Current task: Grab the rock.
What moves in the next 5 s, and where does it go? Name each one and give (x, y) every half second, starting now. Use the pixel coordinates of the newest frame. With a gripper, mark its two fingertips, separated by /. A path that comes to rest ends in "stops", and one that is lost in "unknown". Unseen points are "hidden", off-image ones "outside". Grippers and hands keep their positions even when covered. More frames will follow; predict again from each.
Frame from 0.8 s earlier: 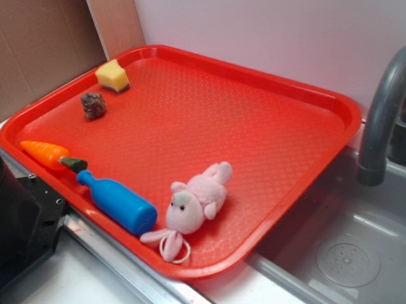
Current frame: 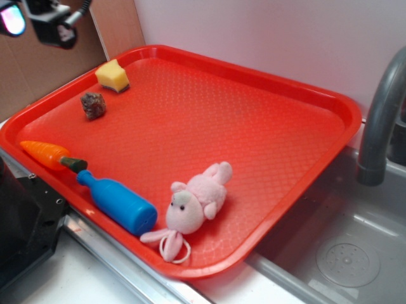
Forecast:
dark gray rock: (93, 106) (93, 106) (93, 106) (94, 106) (95, 109) (90, 111) (87, 114) stops
robot's right gripper: (24, 36)/(66, 45) (38, 61)/(82, 64) (56, 106)/(97, 109) (94, 100)/(130, 105) (101, 103)/(119, 106) (101, 105)/(111, 107) (77, 63)/(92, 67) (68, 59)/(103, 67) (80, 92)/(117, 101) (81, 109)/(117, 118) (68, 123)/(99, 133)

